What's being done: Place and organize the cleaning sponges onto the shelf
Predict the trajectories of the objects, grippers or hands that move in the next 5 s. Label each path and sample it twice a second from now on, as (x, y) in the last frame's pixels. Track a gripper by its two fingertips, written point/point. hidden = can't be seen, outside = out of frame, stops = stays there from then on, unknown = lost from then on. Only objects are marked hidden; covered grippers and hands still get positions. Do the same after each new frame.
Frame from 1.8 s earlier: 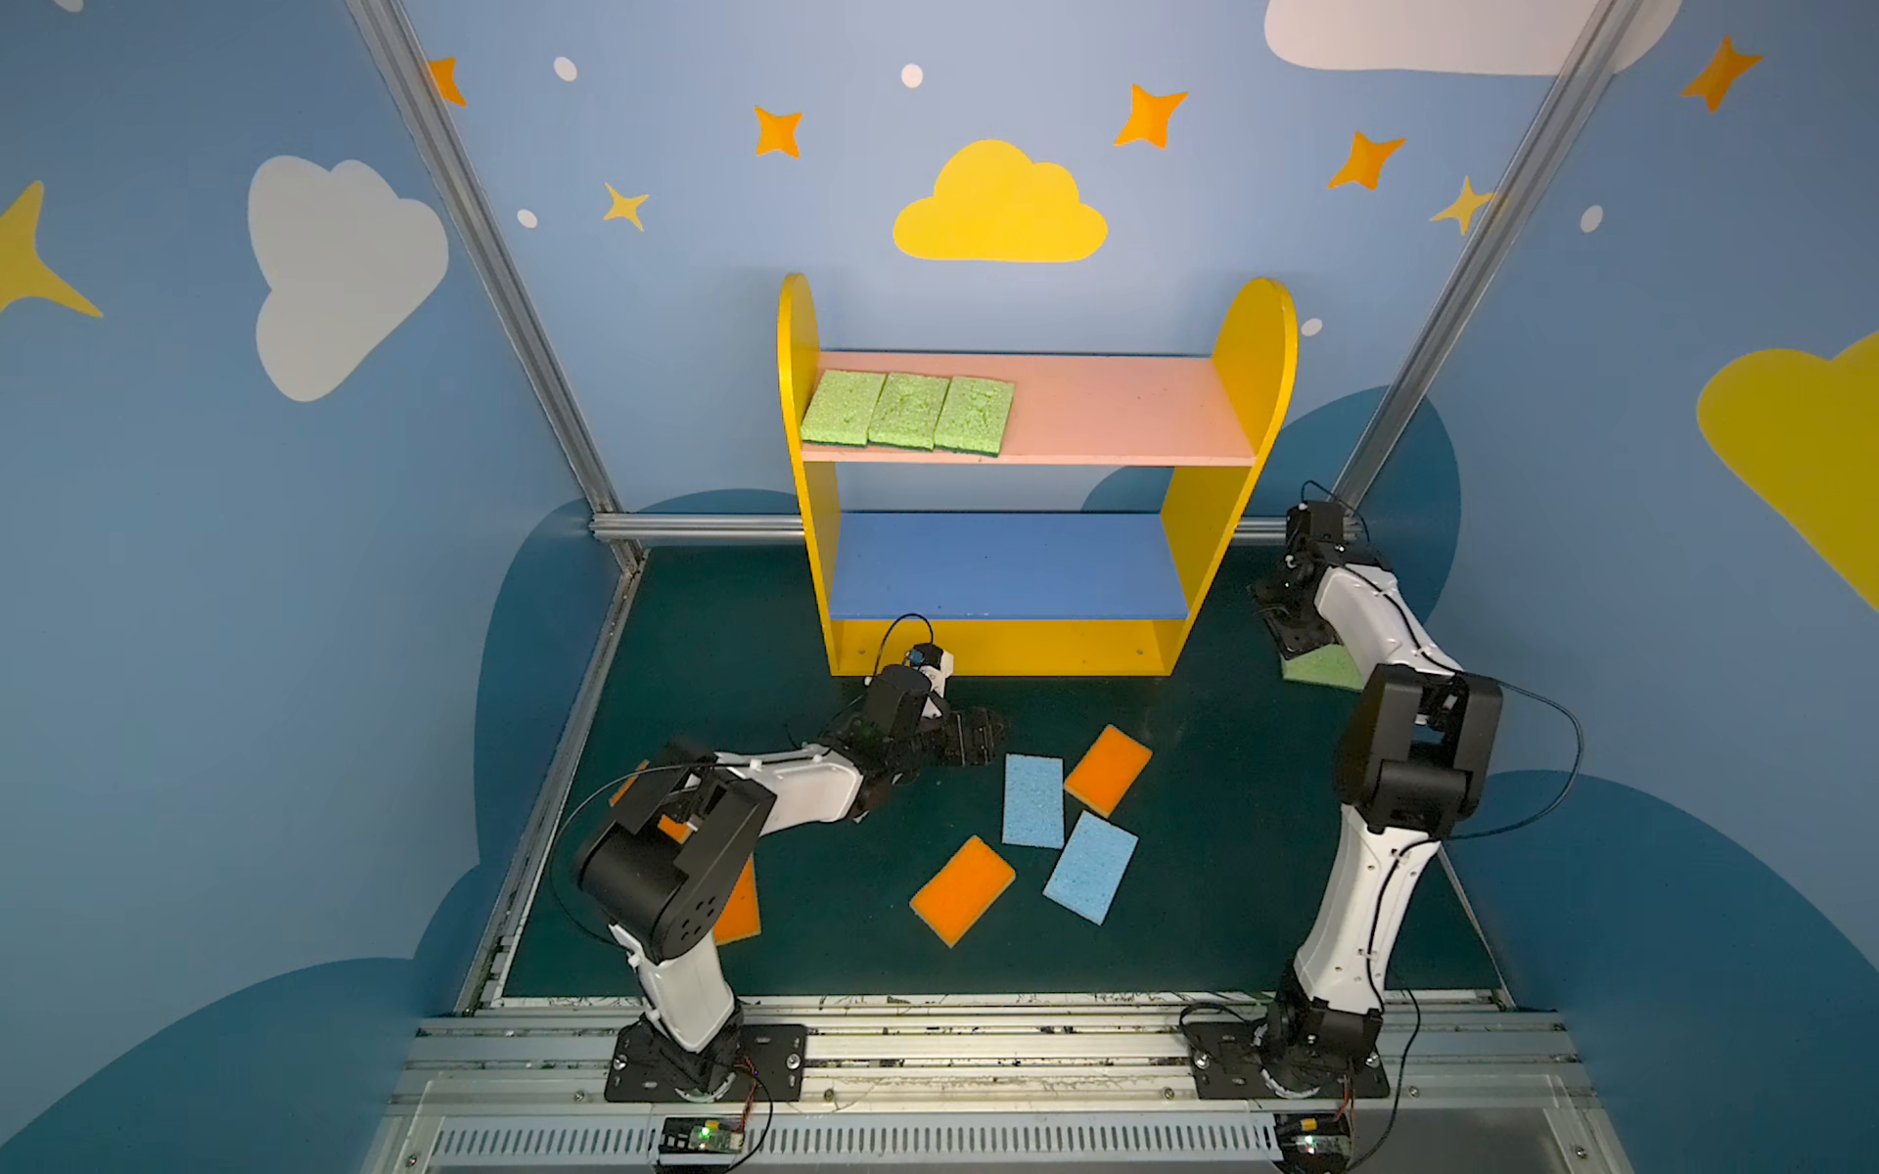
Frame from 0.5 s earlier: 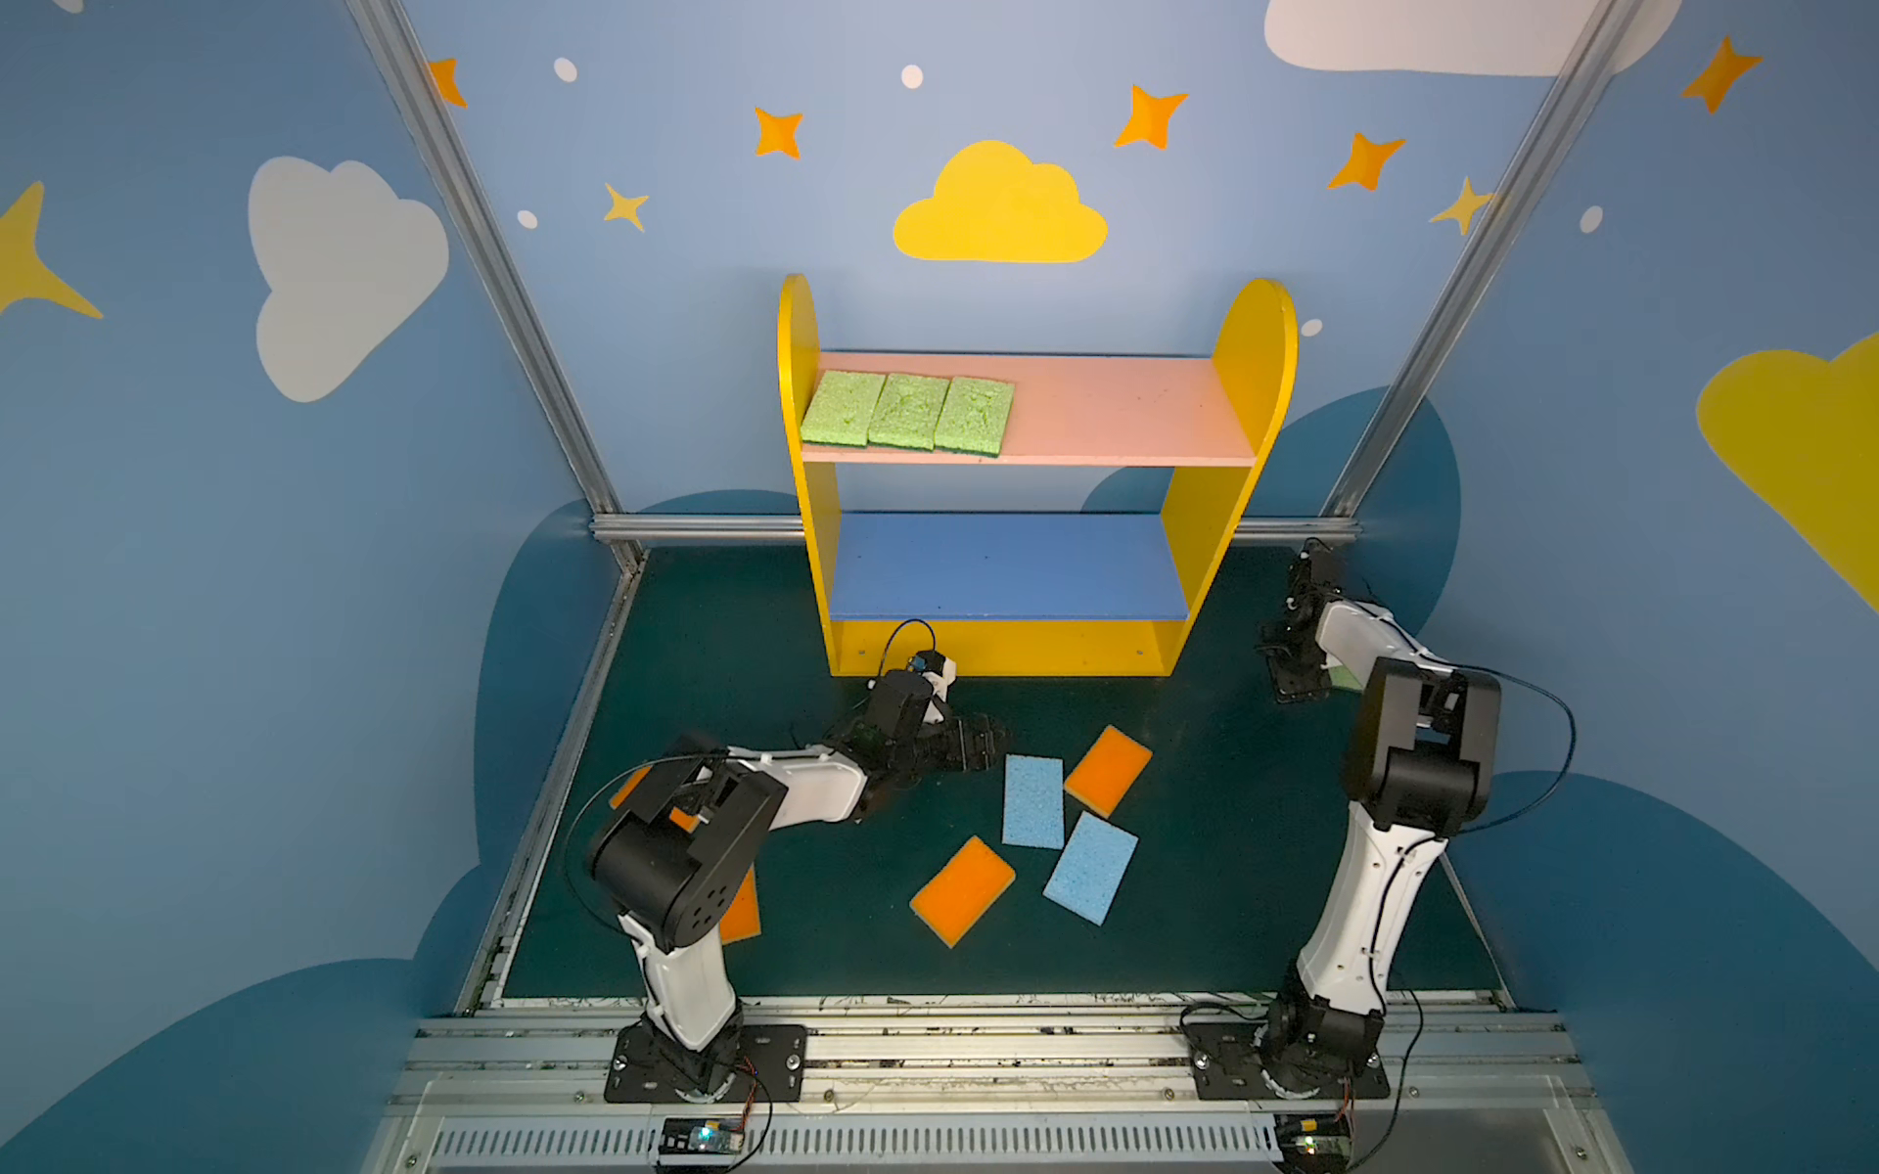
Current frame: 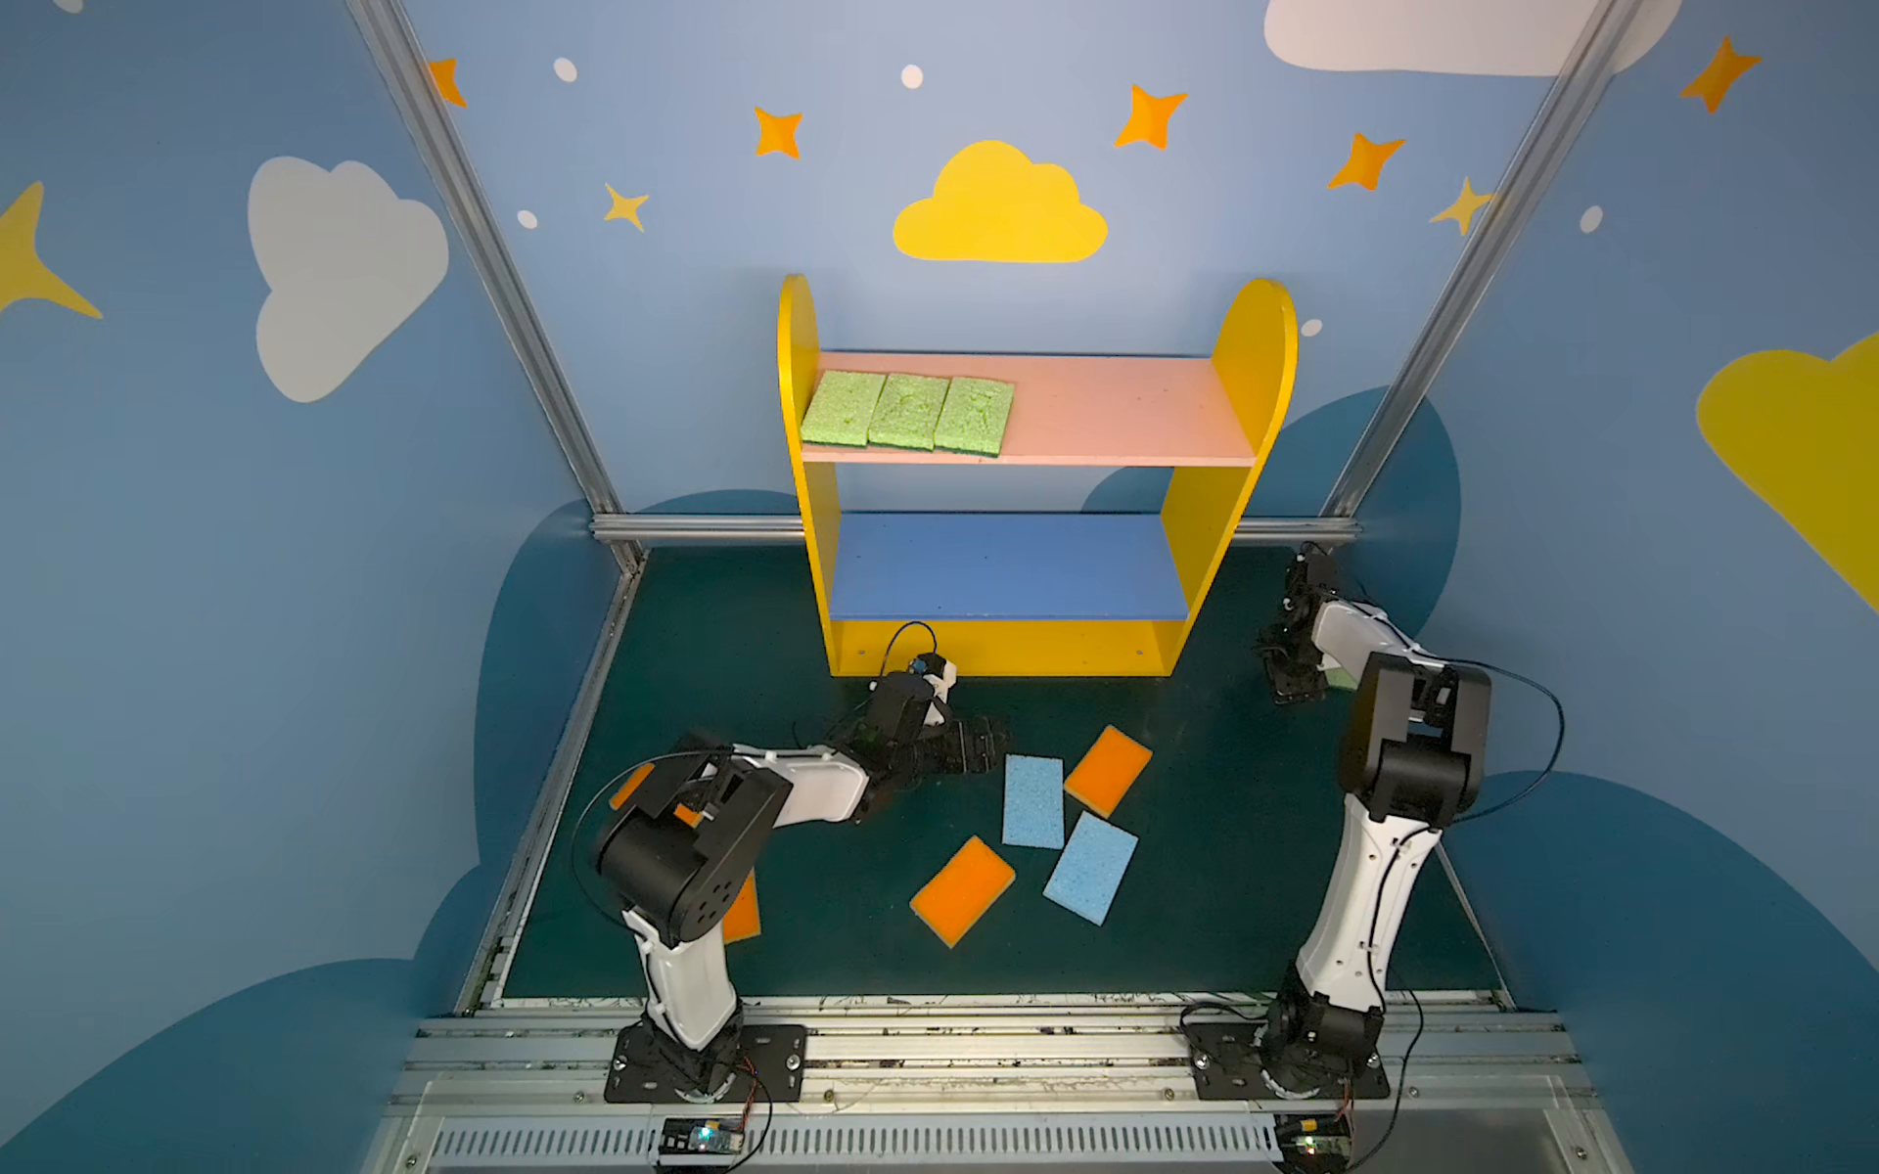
green sponge: (1327, 660) (1329, 660) (1330, 660) (1330, 660) (1328, 660) (1313, 659) (1292, 659) (1258, 646) (1199, 575) (1134, 443) (1082, 410)
left gripper: (1004, 737)/(1001, 760) (1004, 737)/(1001, 760) (1004, 735)/(1001, 759) (1004, 734)/(1001, 757) (1004, 734)/(1001, 757) (1015, 736)/(1012, 760) (1025, 749)/(1020, 774) (1008, 761)/(1002, 789) (971, 740)/(965, 769) (948, 690)/(941, 720) (953, 682)/(946, 710)
right gripper: (1274, 681)/(1295, 696) (1281, 681)/(1302, 693) (1286, 676)/(1305, 688) (1289, 672)/(1304, 683) (1289, 673)/(1299, 682) (1286, 678)/(1294, 687) (1278, 688)/(1282, 697) (1249, 687)/(1252, 697) (1197, 627)/(1200, 639) (1139, 497)/(1142, 508) (1091, 447)/(1094, 457)

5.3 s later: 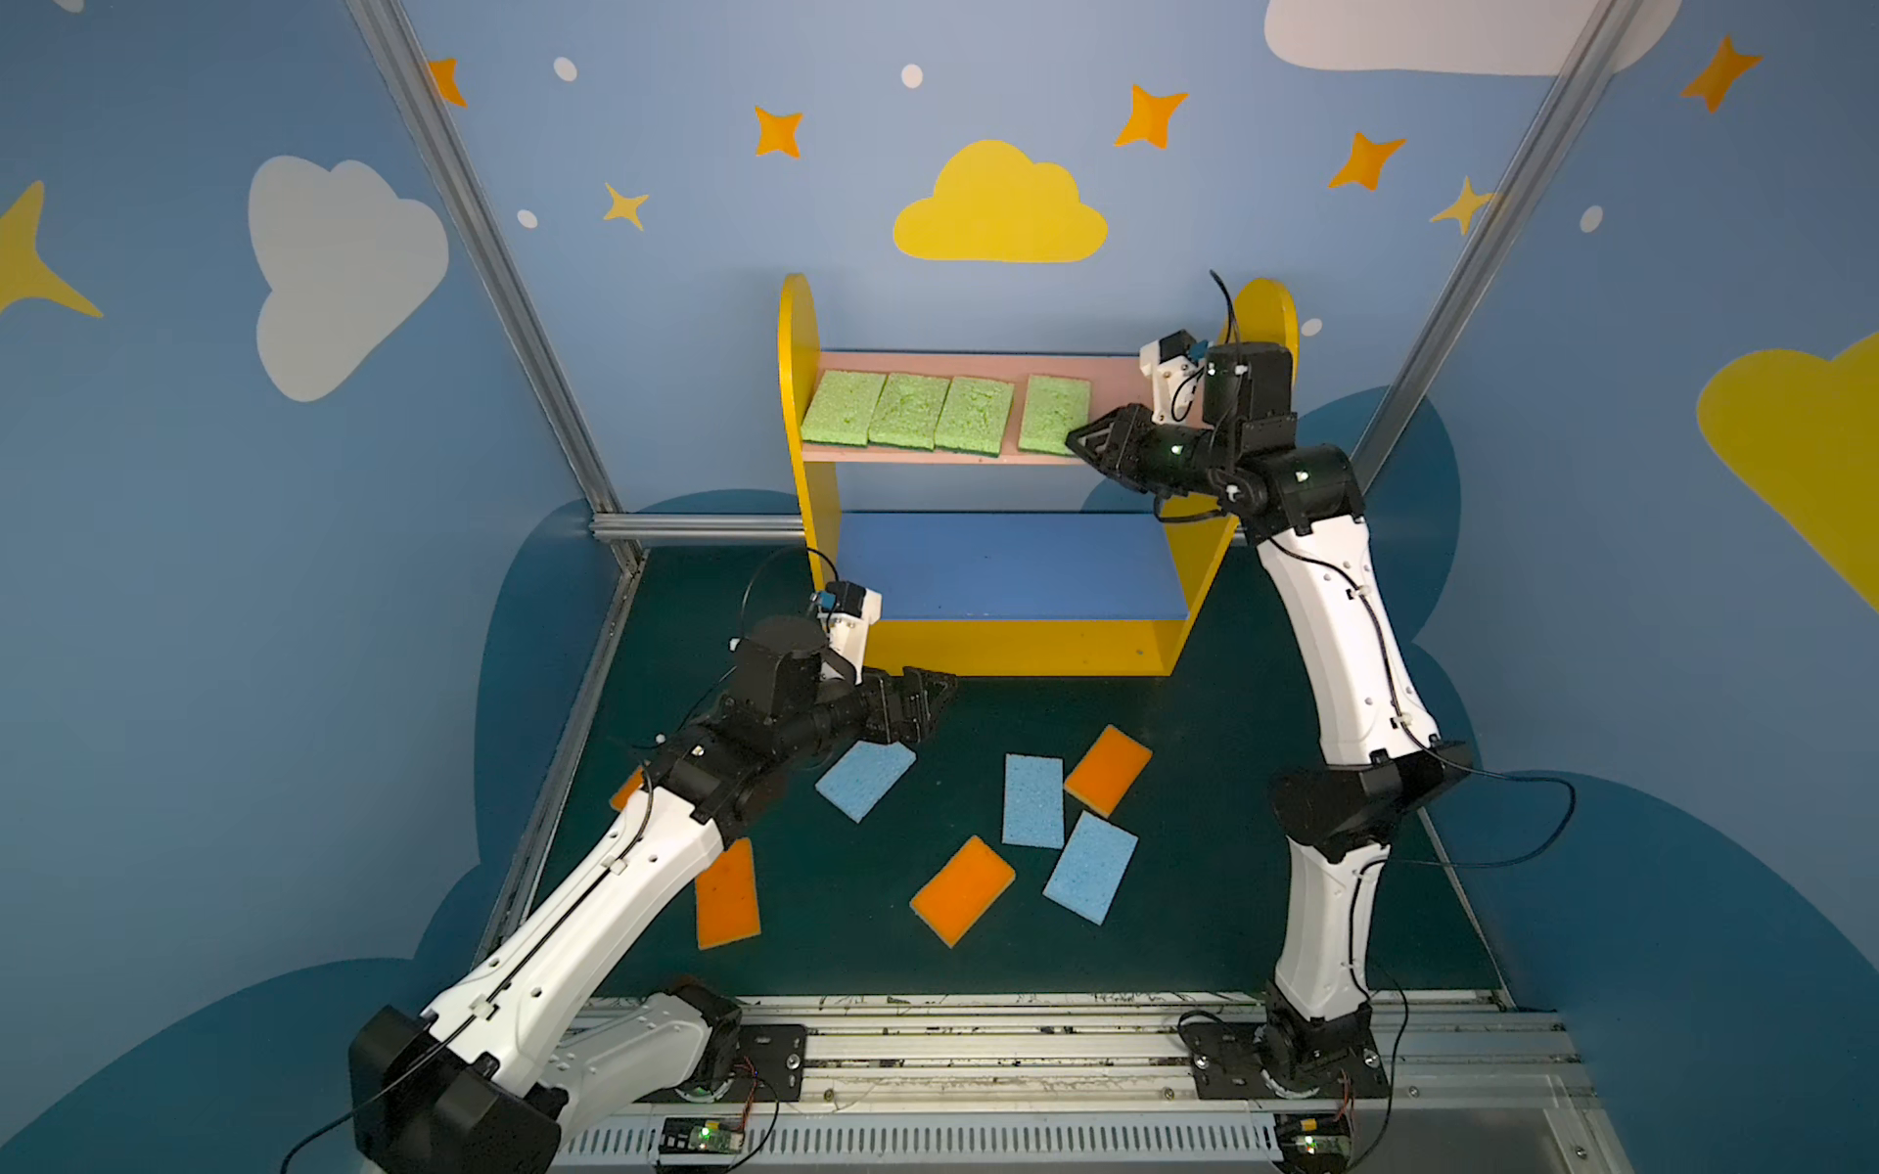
light blue sponge: (863, 775) (863, 775) (863, 775) (863, 775) (863, 775) (863, 775) (863, 775) (864, 775) (868, 774) (887, 772) (907, 775)
left gripper: (957, 684)/(951, 710) (963, 678)/(957, 707) (965, 678)/(957, 705) (967, 680)/(958, 707) (957, 699)/(951, 726) (937, 742)/(934, 768) (931, 792)/(928, 816) (911, 783)/(908, 810) (880, 758)/(877, 784) (901, 767)/(895, 790) (929, 790)/(921, 813)
right gripper: (1066, 437)/(1069, 446) (1069, 431)/(1072, 443) (1064, 431)/(1067, 441) (1049, 423)/(1053, 433) (1048, 420)/(1054, 431) (1075, 494)/(1081, 506) (1098, 657)/(1104, 672) (1062, 739)/(1069, 754) (1028, 781)/(1036, 795) (1025, 782)/(1034, 797) (1000, 787)/(1012, 802)

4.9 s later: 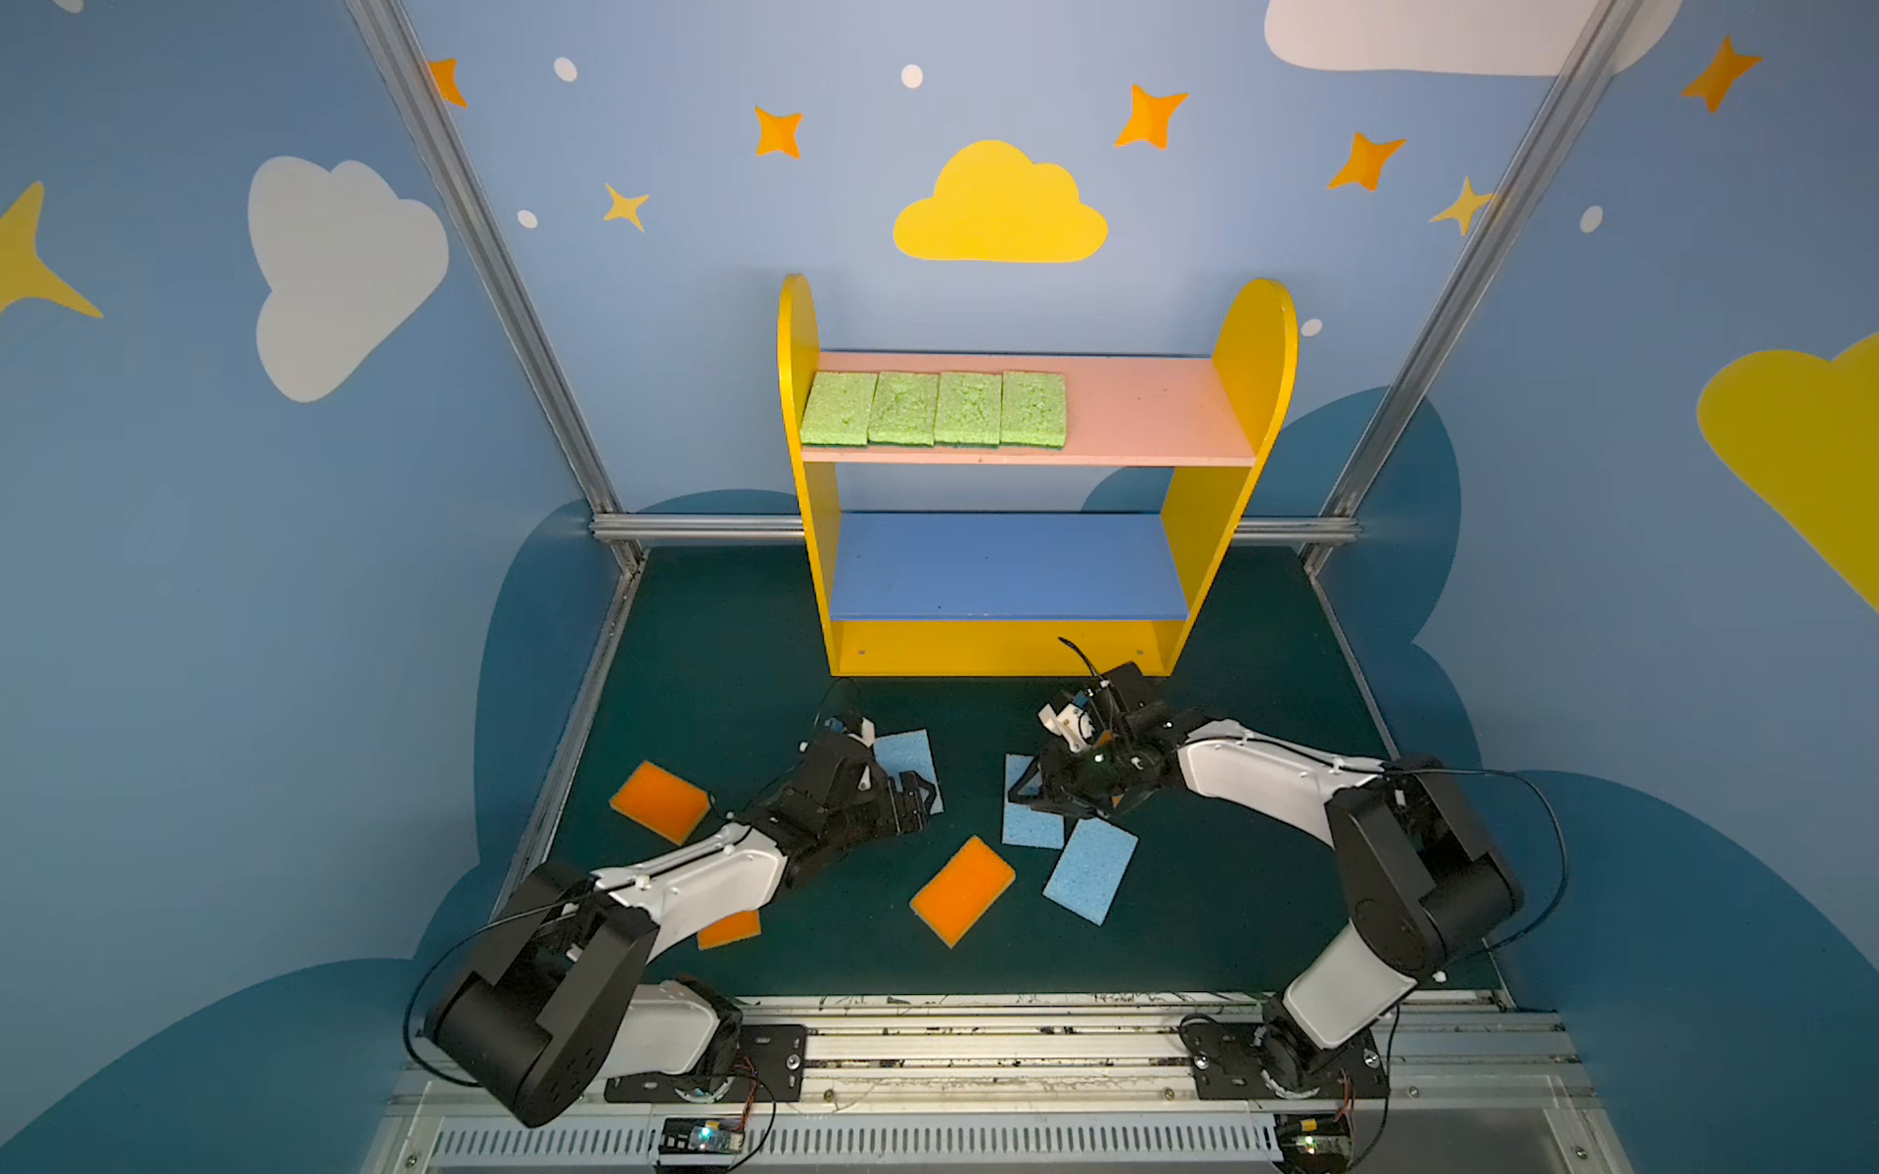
light blue sponge: (907, 775) (907, 775) (906, 774) (901, 764) (899, 732) (906, 664) (889, 596) (874, 576) (859, 572) stops
left gripper: (936, 790)/(928, 813) (893, 791)/(887, 815) (886, 794)/(881, 817) (881, 787)/(879, 811) (872, 778)/(872, 804) (864, 780)/(864, 807) (866, 776)/(866, 802) (868, 777)/(868, 803) stops
right gripper: (1007, 790)/(1019, 804) (957, 780)/(969, 793) (926, 792)/(935, 803) (927, 785)/(930, 794) (925, 756)/(928, 765) (930, 692)/(933, 701) (913, 623)/(916, 632) (895, 603)/(898, 612) (879, 596)/(882, 606) (875, 591)/(879, 603) (890, 598)/(898, 612)

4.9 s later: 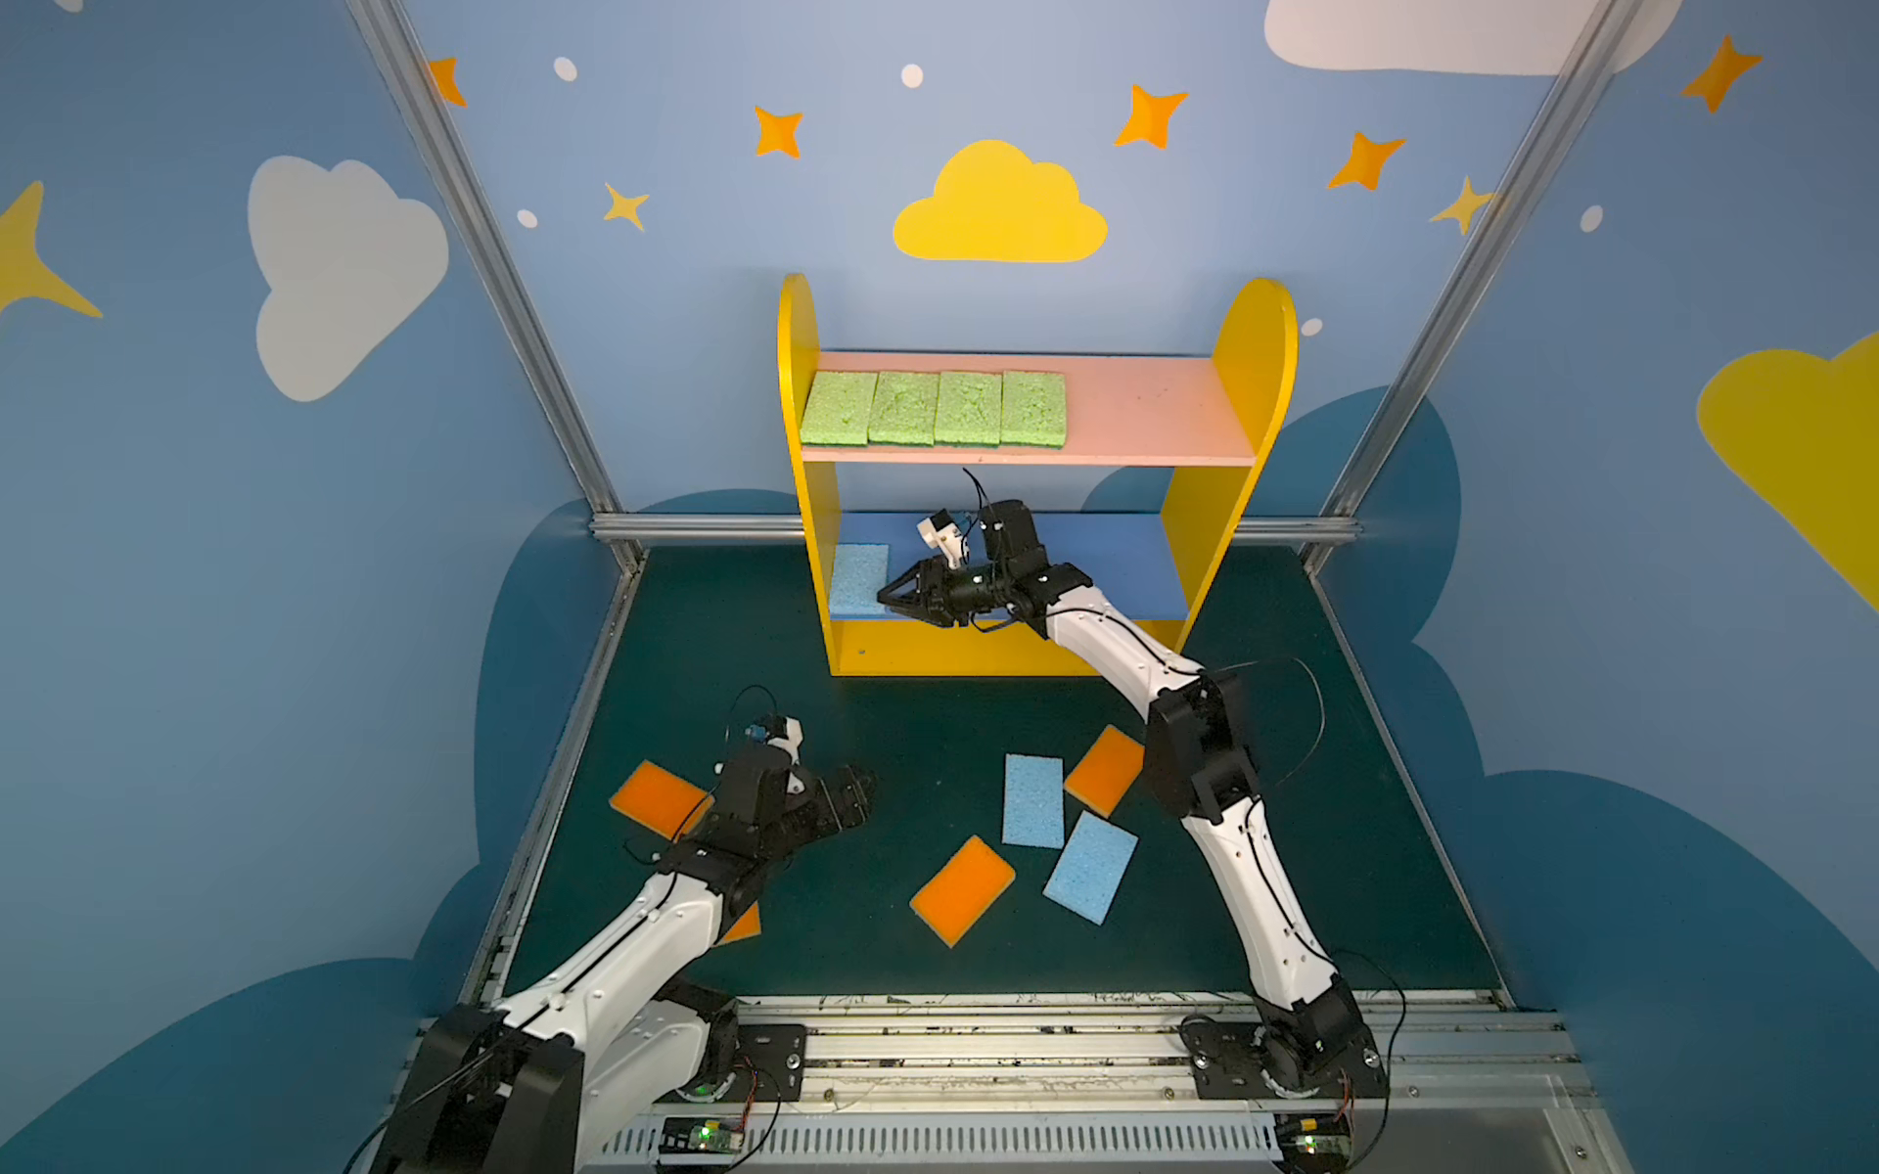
light blue sponge: (1033, 801) (1033, 801) (1033, 801) (1033, 801) (1044, 799) (1034, 785) (1011, 754) (999, 750) (992, 745) (990, 702) (968, 638)
left gripper: (872, 778)/(872, 804) (901, 792)/(898, 819) (983, 810)/(978, 834) (1033, 795)/(1025, 816) (1031, 794)/(1025, 808) (1013, 782)/(1011, 791) (990, 754)/(987, 762) (979, 750)/(976, 759) (976, 745)/(974, 761) (961, 747)/(960, 774) (919, 762)/(919, 789)
right gripper: (875, 593)/(884, 608) (931, 610)/(936, 625) (1033, 681)/(1042, 699) (1057, 716)/(1066, 734) (1066, 712)/(1075, 733) (1062, 710)/(1074, 731) (1044, 727)/(1055, 746) (1023, 749)/(1029, 762) (1010, 760)/(1013, 768) (1007, 719)/(1010, 728) (985, 656)/(988, 664)

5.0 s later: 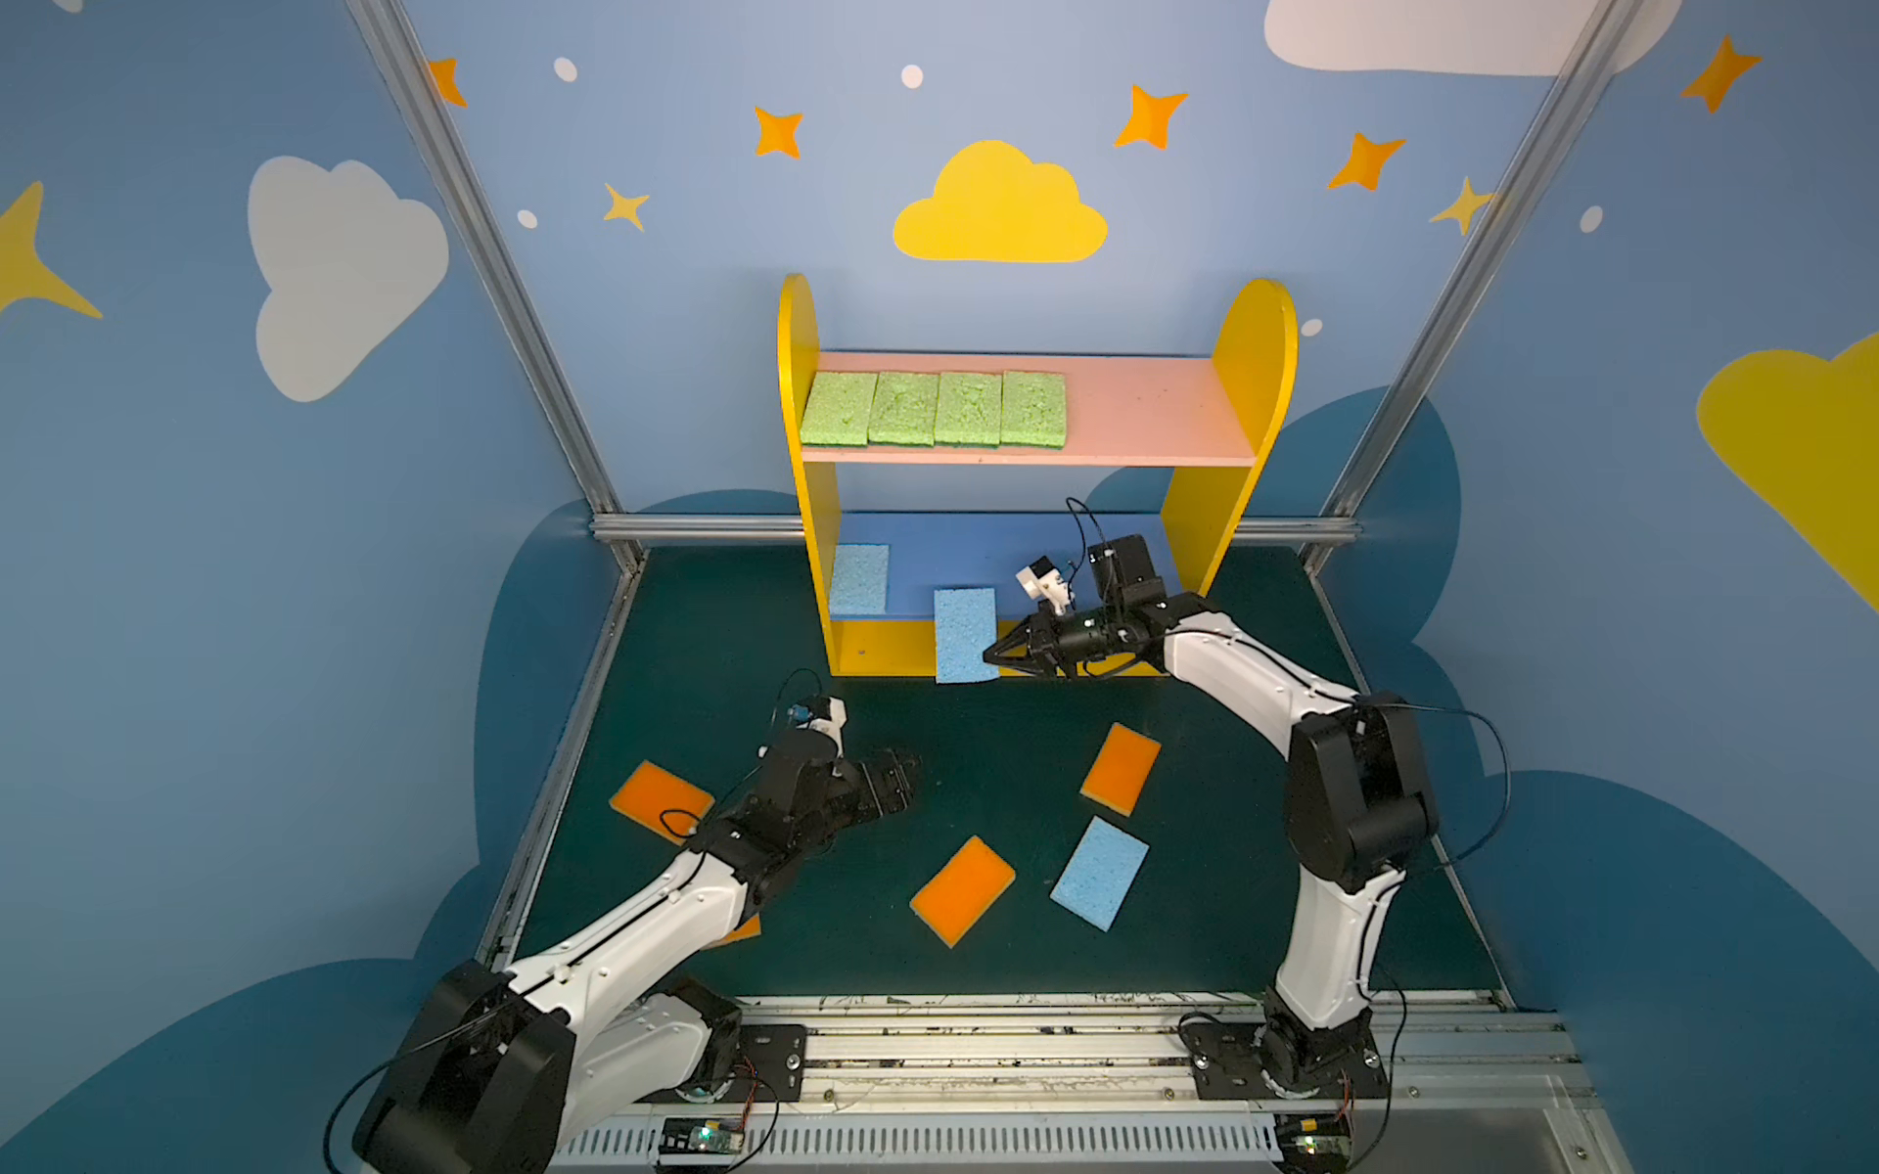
light blue sponge: (966, 634) (945, 599) (924, 569) stops
left gripper: (916, 763)/(916, 790) (904, 772)/(904, 798) (898, 775)/(898, 801) (892, 775)/(892, 801) (890, 777)/(890, 803) (890, 777)/(890, 803) (890, 775)/(890, 801) (888, 777)/(888, 804) (885, 785)/(885, 812) (906, 794)/(904, 820) (976, 809)/(969, 833)
right gripper: (983, 652)/(986, 660) (960, 616)/(963, 625) (939, 587)/(942, 596) (933, 583)/(936, 591) (929, 577)/(936, 592) (932, 574)/(951, 597) (958, 575)/(977, 598) (966, 582)/(974, 595) (943, 584)/(948, 594) (963, 592)/(970, 606) (1040, 623)/(1053, 644)

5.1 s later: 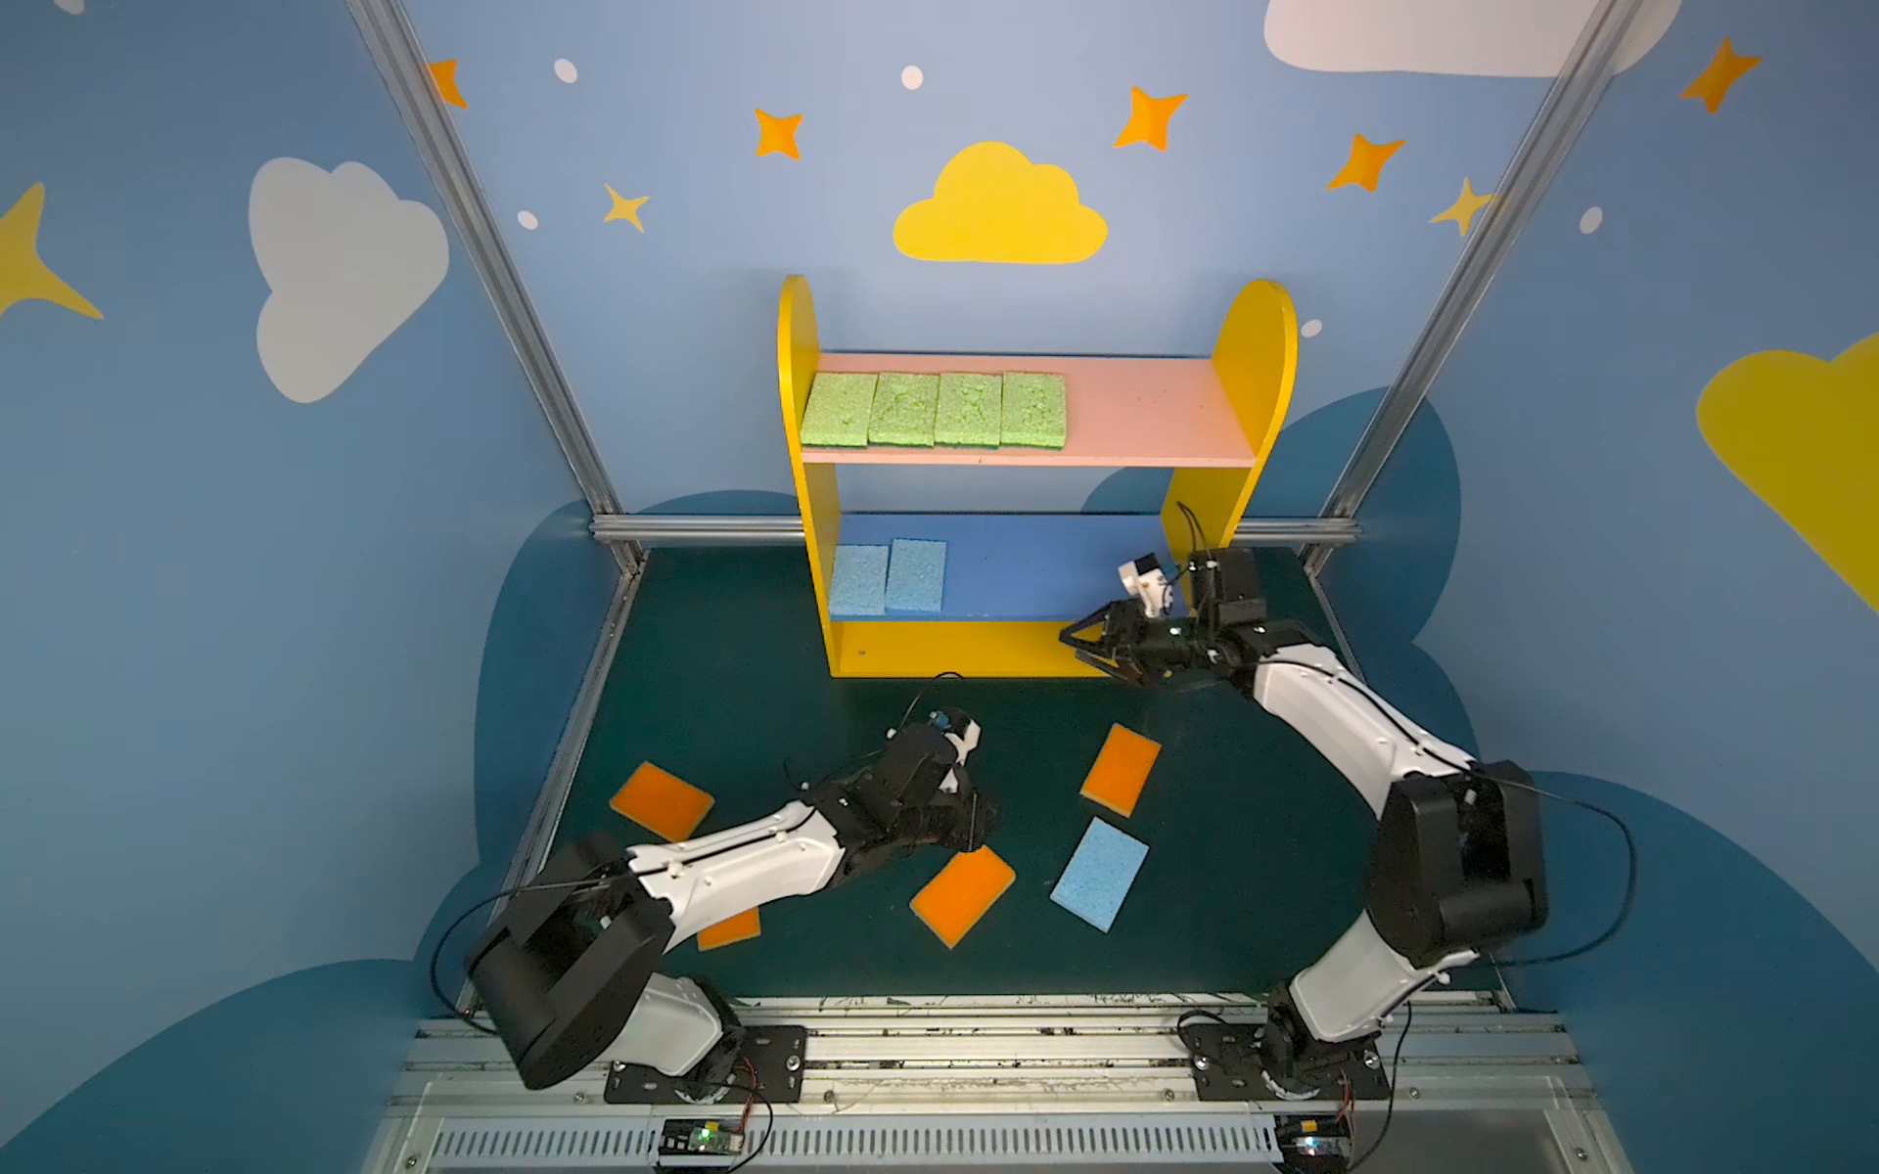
light blue sponge: (1098, 875) (1098, 875) (1098, 875) (1098, 875) (1098, 875) (1098, 875) (1084, 863) (1067, 849) (1029, 825) (986, 795) (960, 781)
left gripper: (995, 813)/(986, 836) (1037, 841)/(1022, 864) (1080, 854)/(1065, 874) (1098, 852)/(1081, 870) (1098, 840)/(1083, 858) (1101, 839)/(1092, 849) (1080, 829)/(1075, 838) (1055, 816)/(1049, 825) (1013, 794)/(1007, 803) (968, 769)/(962, 778) (939, 757)/(936, 766)
right gripper: (1060, 631)/(1075, 655) (1114, 773)/(1140, 796) (1162, 795)/(1184, 819) (1177, 792)/(1192, 821) (1177, 787)/(1192, 819) (1180, 784)/(1192, 816) (1172, 783)/(1185, 814) (1162, 781)/(1177, 811) (1092, 773)/(1107, 797) (1014, 765)/(1028, 783) (983, 763)/(995, 781)

